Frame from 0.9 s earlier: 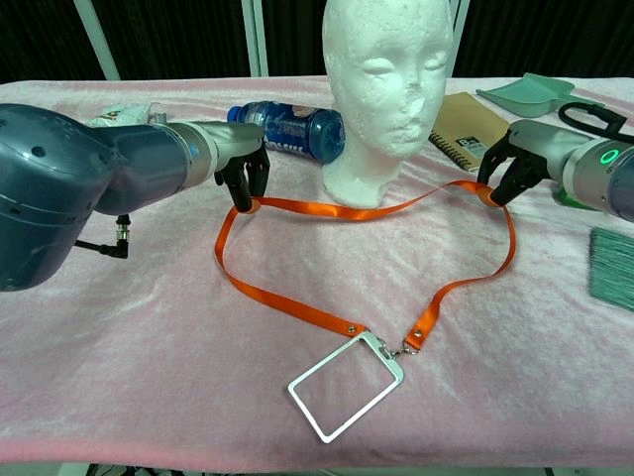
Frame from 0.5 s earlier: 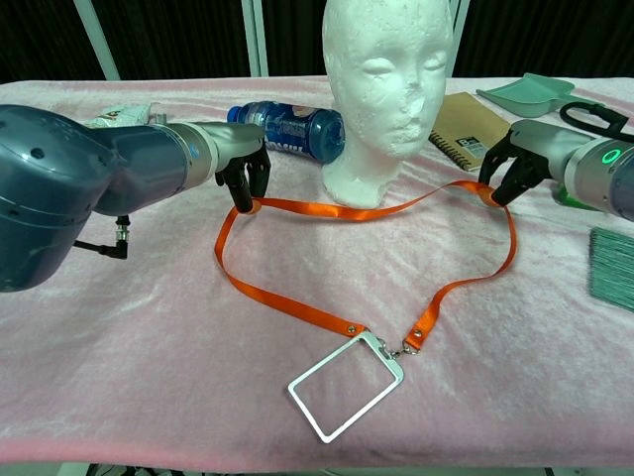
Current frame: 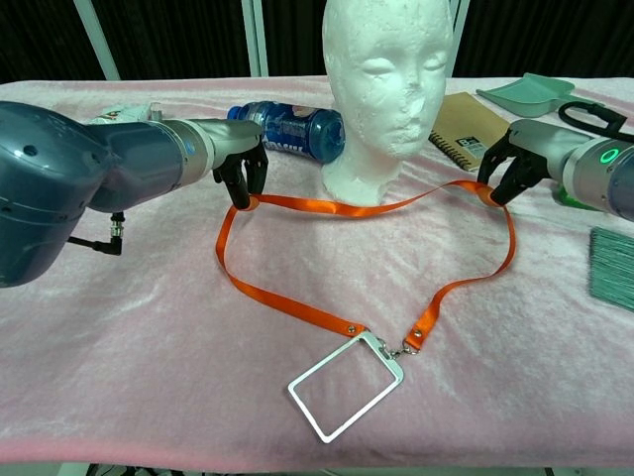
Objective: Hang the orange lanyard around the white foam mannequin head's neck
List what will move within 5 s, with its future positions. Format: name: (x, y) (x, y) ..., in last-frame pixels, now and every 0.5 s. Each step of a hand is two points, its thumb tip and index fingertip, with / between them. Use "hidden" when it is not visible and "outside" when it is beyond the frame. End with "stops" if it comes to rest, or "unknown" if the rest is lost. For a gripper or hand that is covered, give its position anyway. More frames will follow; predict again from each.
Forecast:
orange lanyard with badge holder: (361, 295) (365, 292) (375, 276) (397, 229) (424, 154) (411, 99) (400, 103) (394, 114) (388, 130) (381, 165) (382, 164)
left robot hand: (259, 201)/(257, 194) (271, 195)/(270, 189) (274, 175)/(275, 169) (289, 116)/(291, 109) (305, 0)/(307, 0) outside outside outside outside (292, 87)/(270, 30) (282, 42)/(261, 0)
right robot hand: (478, 190)/(481, 183) (490, 181)/(493, 175) (524, 160)/(524, 153) (555, 101)/(552, 92) outside outside outside outside outside (484, 37)/(490, 0) (521, 7)/(530, 0)

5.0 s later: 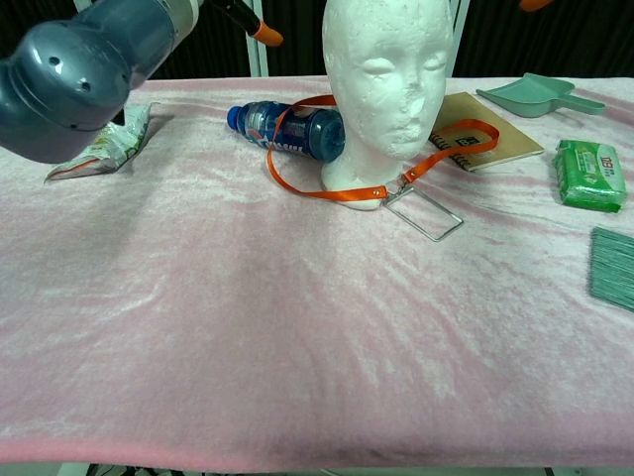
orange lanyard with badge holder: (382, 164) (382, 164) (382, 164) (382, 164) (382, 164) (382, 164) (383, 166) (383, 171) (384, 182) (393, 209) (398, 224)
left robot hand: (282, 42)/(261, 0) (208, 33)/(193, 0) outside outside outside outside outside outside outside outside outside
right robot hand: (521, 7)/(530, 0) outside outside (628, 244)/(591, 184) (511, 241)/(474, 214) (461, 243)/(433, 222) (464, 249)/(438, 238) (457, 263)/(431, 256) (458, 283)/(429, 277) (469, 306)/(439, 297) (517, 284)/(481, 237)

